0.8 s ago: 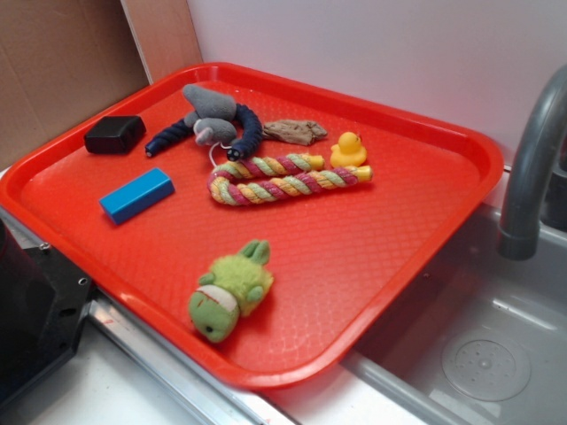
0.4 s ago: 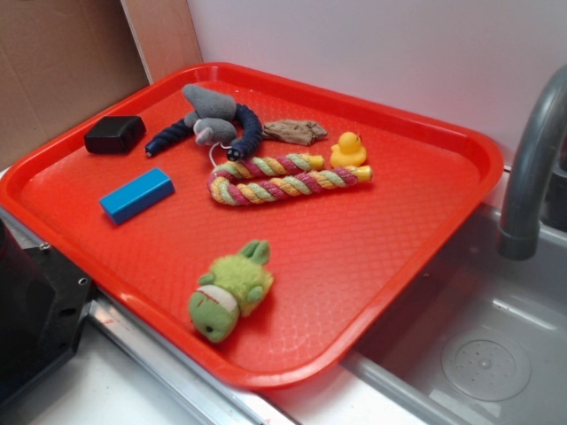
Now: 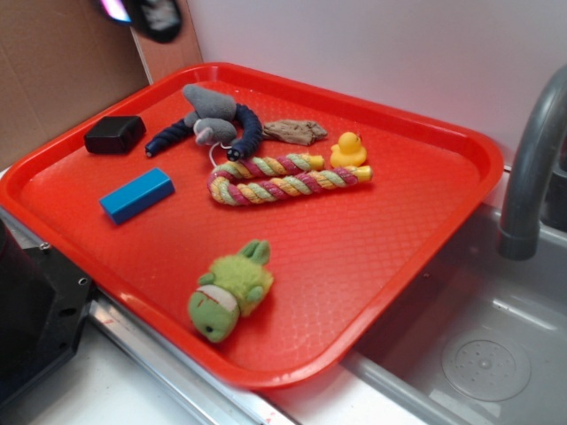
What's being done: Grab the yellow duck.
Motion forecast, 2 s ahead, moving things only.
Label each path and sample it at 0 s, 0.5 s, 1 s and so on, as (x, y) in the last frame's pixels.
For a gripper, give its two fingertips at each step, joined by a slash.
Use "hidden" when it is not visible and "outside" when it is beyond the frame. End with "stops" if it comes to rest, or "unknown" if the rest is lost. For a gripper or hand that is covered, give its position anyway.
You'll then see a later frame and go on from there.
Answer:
yellow rubber duck: (349, 151) (349, 151) (342, 148) (325, 139) (308, 130)
multicolored twisted rope: (282, 180) (282, 180) (279, 180) (273, 179) (268, 179)
black robot gripper: (115, 19)/(166, 39) (224, 71)/(276, 94) (289, 105)/(342, 130) (288, 113)/(338, 136) (286, 120)/(335, 143)

